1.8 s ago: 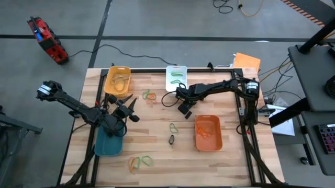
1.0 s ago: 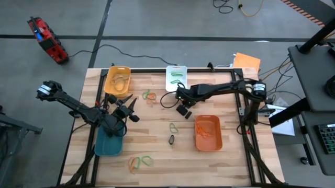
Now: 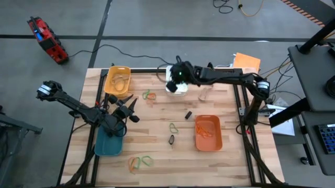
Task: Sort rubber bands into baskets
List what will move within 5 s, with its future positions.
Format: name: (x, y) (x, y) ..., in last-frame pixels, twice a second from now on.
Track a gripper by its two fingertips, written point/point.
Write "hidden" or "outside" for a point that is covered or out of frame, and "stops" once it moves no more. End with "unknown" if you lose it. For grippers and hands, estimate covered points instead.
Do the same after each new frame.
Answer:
robot's left gripper: (134, 95)/(137, 98) (133, 94)/(136, 96) (133, 93)/(136, 96) (133, 93)/(136, 96) (139, 98)/(141, 102) (147, 112)/(148, 116) (153, 123)/(154, 126) (161, 132)/(161, 136) (169, 143)/(168, 146) (172, 143)/(170, 147) (172, 142)/(171, 146)
robot's right gripper: (171, 76)/(171, 76) (176, 70)/(176, 70) (176, 72)/(177, 71) (172, 78)/(175, 76) (170, 102)/(171, 98) (177, 129)/(177, 126) (183, 125)/(183, 124) stops

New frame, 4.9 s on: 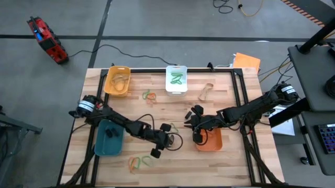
black rubber band: (172, 139) (172, 139) (171, 139) hidden hidden hidden hidden hidden (107, 144) hidden hidden
robot's left gripper: (172, 143)/(171, 146) (172, 142)/(170, 146) (171, 142)/(170, 145) (170, 144)/(170, 144) (148, 144)/(148, 144) (114, 141)/(114, 141) (109, 136)/(109, 137) (112, 136)/(113, 140) (132, 130)/(132, 134) (133, 130)/(133, 135) (128, 132)/(129, 135)
robot's right gripper: (184, 126)/(184, 124) (184, 126)/(184, 124) (184, 126)/(184, 124) (184, 126)/(184, 124) (184, 125)/(184, 124) (184, 125)/(184, 123) (184, 125)/(184, 123) (184, 125)/(184, 123) (179, 129)/(180, 127) (167, 146)/(166, 144) (155, 153)/(155, 151)

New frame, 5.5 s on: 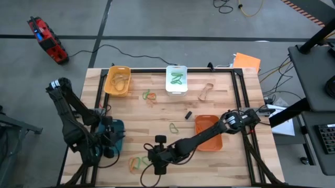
robot's left gripper: (125, 132)/(125, 135) (124, 123)/(124, 127) (127, 127)/(127, 130) (127, 123)/(128, 126) stops
robot's right gripper: (151, 157)/(152, 154) (154, 155)/(153, 149) (149, 160)/(149, 153) (151, 160)/(151, 153) (152, 160)/(152, 154) (146, 156)/(145, 150) (146, 159)/(145, 153) (146, 155)/(146, 154) (146, 153)/(146, 153) (150, 145)/(150, 145) (152, 115)/(152, 115)

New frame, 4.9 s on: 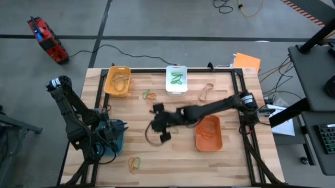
robot's left gripper: (127, 124)/(128, 127) (127, 124)/(128, 127) (127, 122)/(128, 124) (127, 122)/(128, 125) (127, 122)/(129, 125) (128, 122)/(129, 125) (136, 126)/(136, 129) (146, 120)/(146, 123) (150, 102)/(150, 105) (150, 99)/(151, 101) (152, 98)/(153, 101)
robot's right gripper: (150, 123)/(150, 123) (167, 78)/(167, 78) (178, 68)/(178, 68) (178, 70)/(179, 69) (182, 73)/(184, 70) (186, 85)/(188, 82) (181, 104)/(182, 100) (185, 116)/(185, 111) stops

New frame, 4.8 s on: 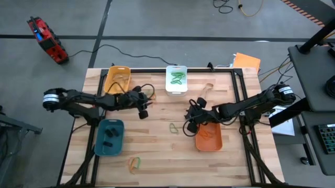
orange rubber band: (151, 97) (152, 97) (152, 97) (152, 100) (151, 103) (150, 103) (150, 102) (150, 106) stops
robot's left gripper: (152, 100)/(152, 102) (150, 96)/(152, 100) (150, 98)/(151, 100) (151, 99)/(151, 99) (149, 103)/(149, 103) (146, 101)/(146, 101) (145, 100)/(145, 100) (145, 105)/(145, 106) (145, 106)/(145, 109) (141, 108)/(141, 111) (141, 109)/(141, 111)

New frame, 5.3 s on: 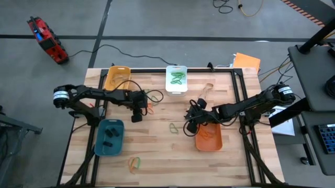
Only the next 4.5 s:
orange rubber band: (149, 109) (149, 109) (149, 109) (151, 109) (160, 111) (165, 113) (167, 114) (167, 115) (171, 117) (176, 118)
robot's left gripper: (142, 109)/(142, 111) (144, 108)/(144, 112) (143, 110)/(143, 111) (150, 111)/(150, 111) (160, 117)/(160, 117) (165, 116)/(165, 116) (166, 117)/(166, 117) (166, 117)/(166, 117) (165, 115)/(165, 118) (164, 114)/(164, 119)
robot's right gripper: (184, 116)/(186, 112) (184, 116)/(185, 112) (184, 116)/(185, 112) (181, 116)/(183, 111) (175, 118)/(176, 112) (173, 121)/(174, 113) (168, 118)/(169, 111) (166, 113)/(167, 112) (170, 112)/(170, 112) (186, 119)/(186, 119)

